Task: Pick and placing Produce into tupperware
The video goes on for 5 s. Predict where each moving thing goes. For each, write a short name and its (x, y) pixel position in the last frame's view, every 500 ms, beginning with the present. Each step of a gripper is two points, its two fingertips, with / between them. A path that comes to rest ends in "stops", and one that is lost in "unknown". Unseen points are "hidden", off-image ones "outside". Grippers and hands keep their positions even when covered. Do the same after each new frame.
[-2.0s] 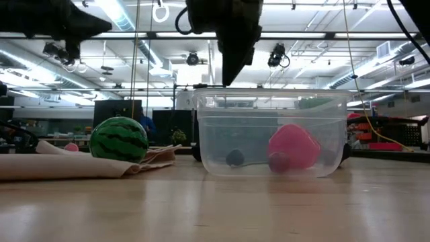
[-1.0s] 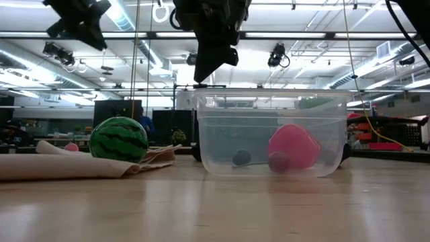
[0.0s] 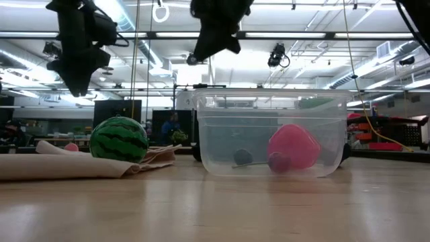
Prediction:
robot's left gripper: (76, 96)/(84, 95) (80, 112)/(87, 112) (76, 130)/(85, 132) (72, 135)/(86, 139) (72, 138)/(86, 142) (71, 142)/(84, 147) (71, 143)/(84, 147) (69, 142)/(81, 147) (71, 143)/(83, 148) stops
robot's right gripper: (197, 57)/(200, 61) (206, 27)/(208, 32) (204, 22)/(205, 27) (201, 17)/(202, 22) (199, 14)/(200, 19) stops

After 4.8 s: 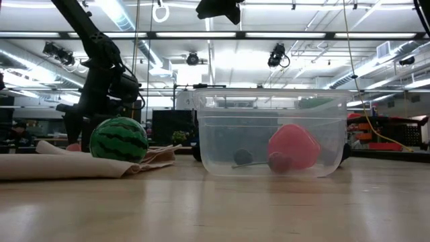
small pink peach: (74, 150) (75, 150) (71, 149) (112, 115) (159, 78) (219, 24) (259, 49) (253, 77) (240, 92) (231, 103) (234, 111)
robot's left gripper: (72, 144)/(84, 149) (75, 145)/(81, 148) (72, 144)/(77, 146) (110, 111)/(116, 111) (155, 80)/(161, 75) (215, 27)/(219, 16) (254, 53)/(259, 41) (248, 78)/(252, 67) (228, 103)/(231, 95) (230, 100)/(232, 93) (232, 116)/(232, 112)
robot's right gripper: (198, 13)/(200, 18) (198, 13)/(200, 18) (198, 13)/(200, 18) (208, 29)/(209, 34) (238, 61)/(240, 63) (249, 62)/(251, 64) (251, 61)/(253, 63) stops

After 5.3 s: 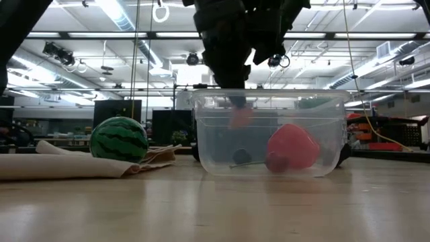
small pink peach: (241, 117) (234, 127) (226, 152) (222, 157) stops
robot's left gripper: (244, 111)/(243, 107) (237, 114)/(236, 109) (231, 115)/(228, 109) (239, 78)/(236, 71) (227, 50)/(225, 41) outside (203, 13)/outside (117, 34)/(112, 21) (124, 76)/(110, 63) (135, 115)/(110, 98) (134, 134)/(111, 112)

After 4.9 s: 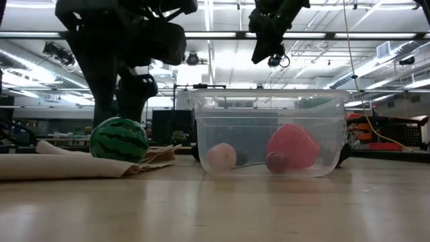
green striped toy watermelon: (119, 143) (118, 143) (119, 143) (119, 138) (132, 99) (158, 31) (164, 1) hidden hidden (259, 55) (263, 83)
robot's left gripper: (134, 131)/(110, 111) (129, 151)/(100, 138) (131, 154)/(106, 147) (127, 153)/(107, 147) (122, 121)/(105, 106) (187, 39)/(186, 7) outside (204, 13)/outside (244, 49)/(242, 32) (250, 66)/(253, 50) (255, 98)/(265, 87)
robot's right gripper: (252, 61)/(254, 63) (252, 61)/(254, 63) (252, 61)/(254, 63) (252, 61)/(254, 63) (252, 61)/(254, 63) (252, 61)/(254, 63) (253, 61)/(255, 64) (259, 64)/(261, 67) stops

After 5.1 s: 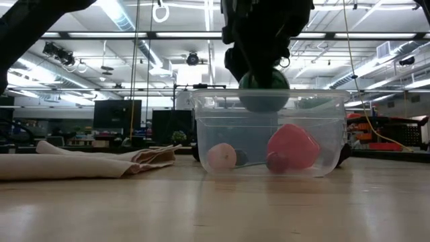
green striped toy watermelon: (264, 90) (243, 93) (243, 111) (243, 128) (243, 143) stops
robot's left gripper: (255, 101)/(266, 90) (231, 104)/(247, 97) (226, 104)/(247, 95) (227, 103)/(249, 93) (231, 103)/(255, 90) (208, 90)/(212, 80) (207, 47)/(207, 47) outside outside outside outside

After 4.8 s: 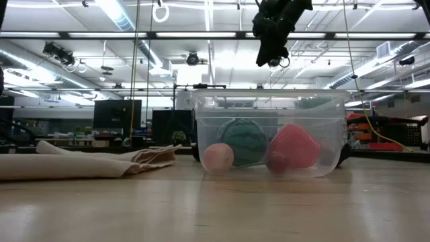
robot's right gripper: (256, 63)/(258, 66) (256, 63)/(258, 66) (256, 63)/(258, 66) (254, 62)/(256, 65) (252, 61)/(254, 64) (245, 57)/(248, 59) (239, 64)/(241, 67) (227, 62)/(230, 66) (222, 54)/(225, 59) stops

